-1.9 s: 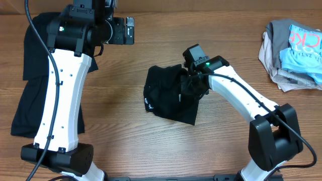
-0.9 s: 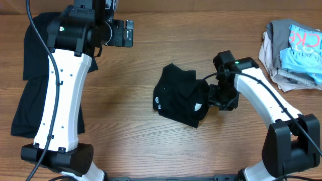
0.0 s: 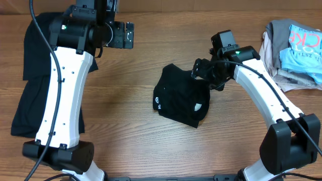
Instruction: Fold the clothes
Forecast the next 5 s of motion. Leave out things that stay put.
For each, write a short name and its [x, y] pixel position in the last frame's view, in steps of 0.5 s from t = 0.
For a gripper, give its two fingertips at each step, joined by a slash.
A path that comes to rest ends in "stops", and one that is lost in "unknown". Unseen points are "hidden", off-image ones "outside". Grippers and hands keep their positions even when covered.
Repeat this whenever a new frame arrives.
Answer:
black garment with white logo: [181, 95] [181, 95] [185, 94] [192, 92] [192, 92] [191, 92] [189, 93] [190, 94] [191, 94] [188, 94] [184, 92]
robot's left gripper: [99, 34]/[129, 36] [100, 35]/[129, 36] [99, 36]/[129, 38] [99, 36]/[129, 39] [99, 36]/[128, 39] [99, 36]/[128, 39] [98, 39]/[128, 42] stops
robot's right gripper: [190, 77]/[207, 85] [188, 79]/[196, 85] [204, 75]/[204, 75] [209, 83]/[222, 89] [203, 85]/[217, 86] [202, 108]/[210, 108] [206, 123]/[206, 123] [200, 124]/[211, 127] [198, 96]/[218, 103] [193, 98]/[213, 106] [194, 100]/[195, 100]

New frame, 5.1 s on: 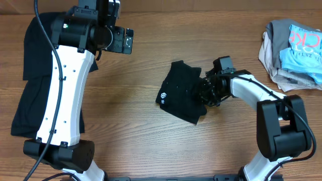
black garment with white logo: [183, 92] [205, 75] [235, 37] [291, 24] [309, 23] [302, 38] [301, 43] [302, 45] [302, 47] [301, 47] [299, 47]
robot's left gripper: [98, 39]/[128, 42] [98, 40]/[127, 43] [98, 40]/[127, 43] [98, 39]/[128, 42] [98, 39]/[128, 42] [99, 37]/[128, 40] [102, 38]/[130, 41] [102, 37]/[130, 40] [102, 35]/[131, 38] [103, 33]/[131, 36] [103, 32]/[131, 35]
robot's right gripper: [194, 99]/[195, 100] [209, 76]/[210, 77] [238, 39]/[239, 40] [293, 24]/[294, 25] [316, 21]/[316, 22] [305, 39]/[305, 41] [308, 44]/[307, 55] outside [321, 33]/outside outside [293, 41]/[314, 49]

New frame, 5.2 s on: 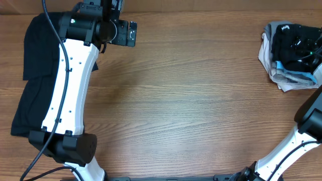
robot's right gripper: [293, 41]/[313, 50] [297, 39]/[317, 49] outside [216, 23]/[235, 19] [203, 28]/[226, 21] [211, 16]/[241, 7] [225, 69]/[253, 61] [222, 99]/[249, 92] [222, 105]/[248, 98] [221, 107]/[247, 101] [221, 107]/[247, 101]

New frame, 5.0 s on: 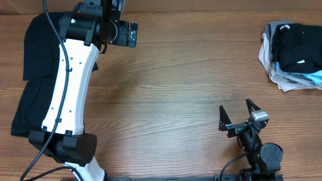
robot's left gripper: [104, 32]/[133, 35] [104, 33]/[132, 36] [103, 15]/[132, 18] [74, 36]/[104, 36] [74, 79]/[104, 80] [79, 97]/[107, 98] [81, 101]/[108, 102] [83, 106]/[110, 106] stops

